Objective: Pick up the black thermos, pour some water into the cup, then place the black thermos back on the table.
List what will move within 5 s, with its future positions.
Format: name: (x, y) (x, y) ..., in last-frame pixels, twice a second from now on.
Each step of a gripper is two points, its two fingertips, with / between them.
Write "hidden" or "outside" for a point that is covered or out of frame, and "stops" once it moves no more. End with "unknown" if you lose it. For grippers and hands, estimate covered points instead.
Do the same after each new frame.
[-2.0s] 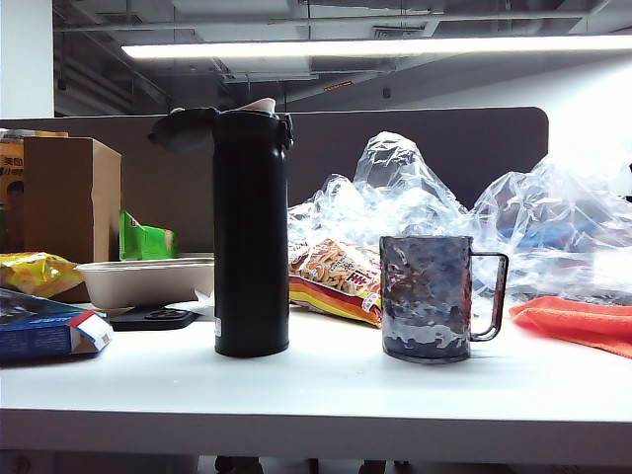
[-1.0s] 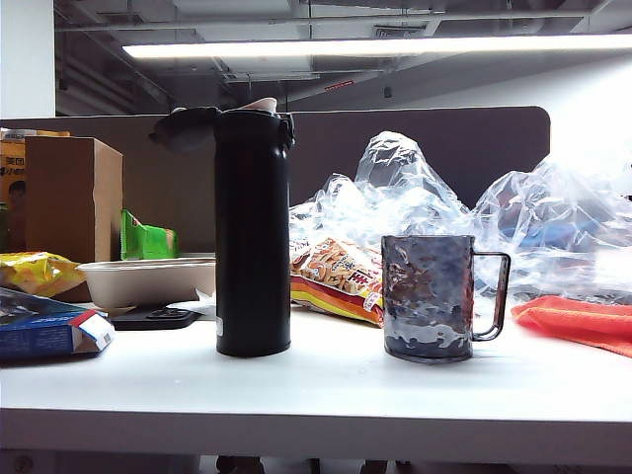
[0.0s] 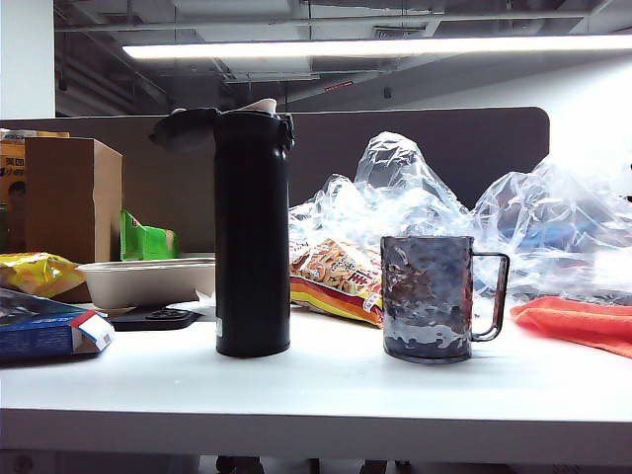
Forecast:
black thermos: (249, 227) (249, 227) (249, 227) (249, 227) (249, 227) (249, 227) (250, 227) (280, 184) (302, 184) (321, 184) (353, 166)
robot's left gripper: outside outside (150, 34)/outside (159, 145)/(227, 108) (199, 221)/(270, 199) (225, 234)/(294, 219) (235, 235)/(303, 222) (254, 222)/(304, 219) (299, 157)/(325, 189) (332, 172)/(336, 221) (359, 156)/(348, 210)
robot's right gripper: outside outside outside outside outside outside outside/(499, 14) outside/(510, 23) (505, 126)/(506, 127) (479, 162)/(480, 162) (489, 179)/(490, 179)

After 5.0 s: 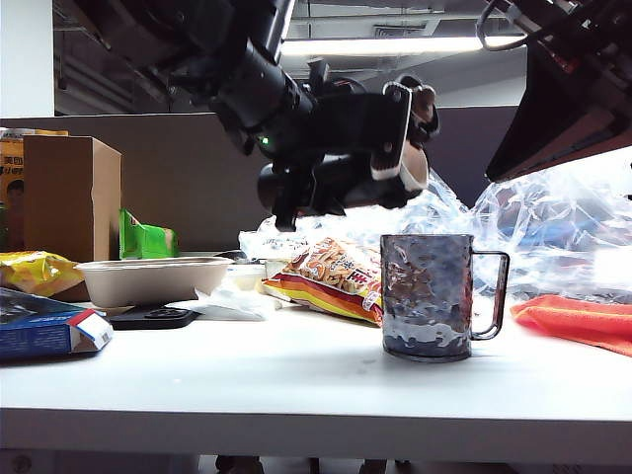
black thermos: (353, 167) (366, 145) (375, 126) (380, 116) (382, 113) (380, 103) (369, 107) (331, 110) (284, 101) (228, 189) (209, 226)
robot's left gripper: (357, 155)/(346, 208) (364, 136)/(347, 191) (381, 116)/(362, 172) (387, 105)/(365, 161) (386, 104)/(366, 161) (385, 92)/(367, 150) (374, 96)/(364, 154) (331, 149)/(362, 183) (252, 49)/(303, 45) (172, 195)/(228, 193) (192, 229)/(247, 223)
robot's right gripper: (489, 179)/(490, 179) (486, 178)/(486, 178) (485, 180)/(486, 180) (489, 186)/(490, 186) (489, 186)/(490, 186) (489, 186)/(490, 186) (489, 186)/(490, 186) (472, 141)/(473, 142) (483, 48)/(484, 49) (442, 104)/(443, 105) (429, 108)/(430, 108)

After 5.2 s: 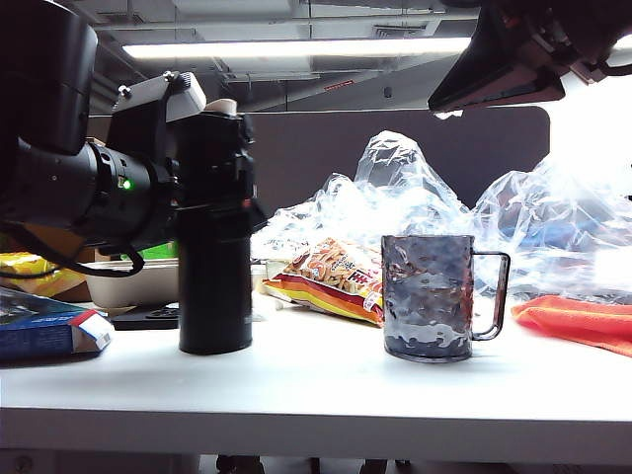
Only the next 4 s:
robot's left gripper: (192, 232)/(267, 223) (141, 197)/(216, 178) (123, 113)/(126, 111) (90, 182)/(93, 180) (57, 264)/(61, 263) (58, 270)/(62, 269) (12, 173)/(16, 171) outside outside
robot's right gripper: (429, 108)/(430, 108) (465, 56)/(466, 57) (565, 52)/(566, 52) outside outside outside outside outside outside

